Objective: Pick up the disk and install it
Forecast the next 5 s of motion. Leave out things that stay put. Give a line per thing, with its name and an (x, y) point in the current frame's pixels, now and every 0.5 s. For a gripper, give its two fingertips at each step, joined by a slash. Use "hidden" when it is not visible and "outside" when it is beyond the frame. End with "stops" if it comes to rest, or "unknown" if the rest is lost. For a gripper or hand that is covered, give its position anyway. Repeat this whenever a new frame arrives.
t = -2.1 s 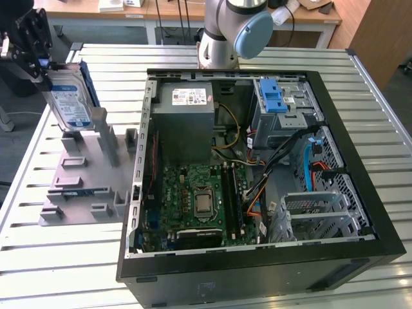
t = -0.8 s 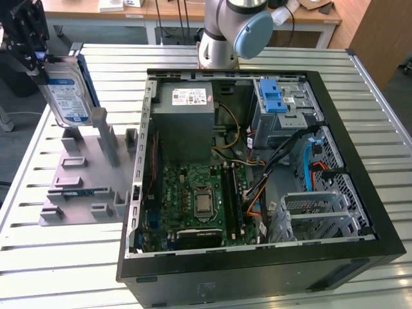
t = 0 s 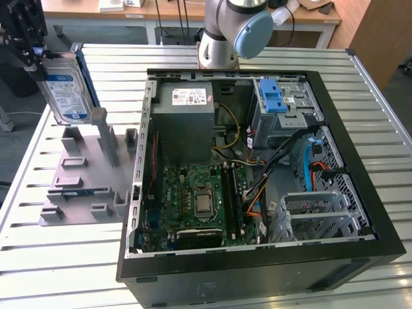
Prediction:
hard disk in blue caddy: (69, 89) (68, 87) (68, 86) (67, 85) (67, 84) (67, 83) (66, 80) (65, 78) (64, 76) (64, 74) (63, 72)
gripper: (16, 103)/(11, 113) (15, 101)/(10, 111) (14, 100)/(9, 110) (14, 100)/(9, 110) (14, 100)/(9, 109) (13, 98)/(8, 108) (12, 96)/(6, 106) (10, 94)/(5, 104) (9, 93)/(4, 102) (8, 91)/(3, 101) (7, 90)/(2, 99)

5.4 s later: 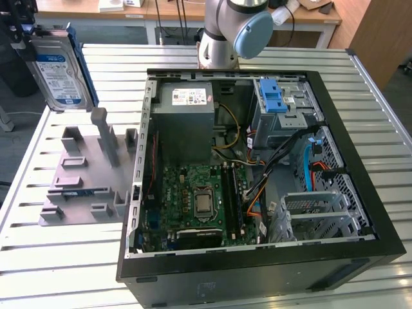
hard disk in blue caddy: (62, 71) (61, 68) (60, 66) (59, 62) (58, 59) (57, 57) (56, 54) (54, 51) (53, 47) (52, 43) (50, 40)
gripper: (6, 88)/(0, 98) (5, 86)/outside (3, 84)/outside (2, 81)/outside (0, 79)/outside outside outside outside outside outside outside

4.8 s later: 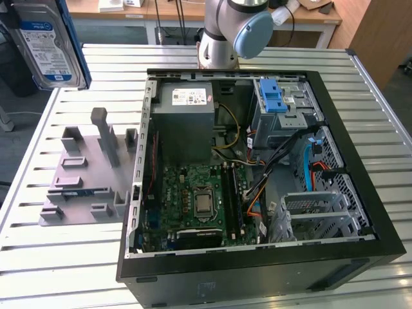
hard disk in blue caddy: (51, 41) (49, 37) (48, 33) (46, 29) (45, 25) (43, 21) (41, 17) (41, 16) (42, 15) stops

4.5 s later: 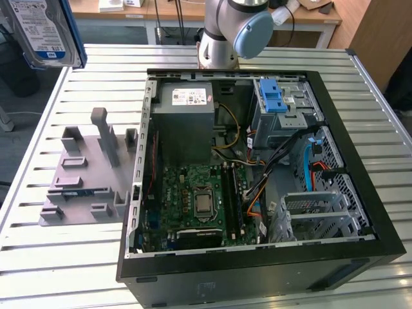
hard disk in blue caddy: (43, 15) (45, 16) (46, 17) (48, 17) (50, 18) (52, 18) (54, 19) (56, 19) (57, 19) stops
gripper: outside outside outside outside outside outside outside outside outside outside (0, 43)/outside

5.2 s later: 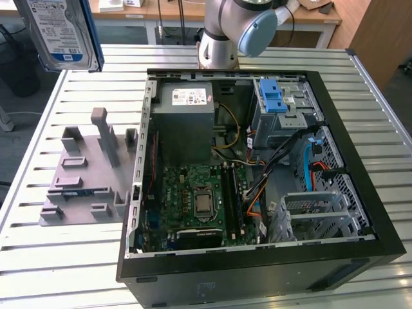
hard disk in blue caddy: (60, 17) (61, 17) (63, 17) (67, 18) (71, 19) (75, 20) (78, 20) (80, 21) (83, 21) (85, 22) (87, 24)
gripper: outside outside (0, 39)/outside (6, 40)/outside (11, 41)/(4, 51) (18, 41)/(11, 51) (24, 42)/(17, 52) (28, 42)/(21, 52) (28, 42)/(21, 52) (29, 43)/(22, 53) (31, 44)/(25, 54)

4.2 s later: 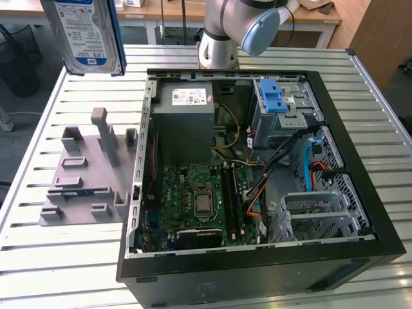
hard disk in blue caddy: (84, 21) (86, 23) (88, 24) (91, 26) (93, 28) (96, 30) (99, 32) (102, 33) (106, 35) (109, 36) (113, 38)
gripper: (28, 42)/(22, 52) (29, 43)/(23, 53) (32, 44)/(26, 54) (35, 45)/(29, 56) (38, 47)/(32, 58) (41, 49)/(35, 59) (45, 50)/(39, 61) (49, 52)/(43, 63) (53, 53)/(47, 64) (57, 55)/(51, 66) (61, 56)/(56, 67)

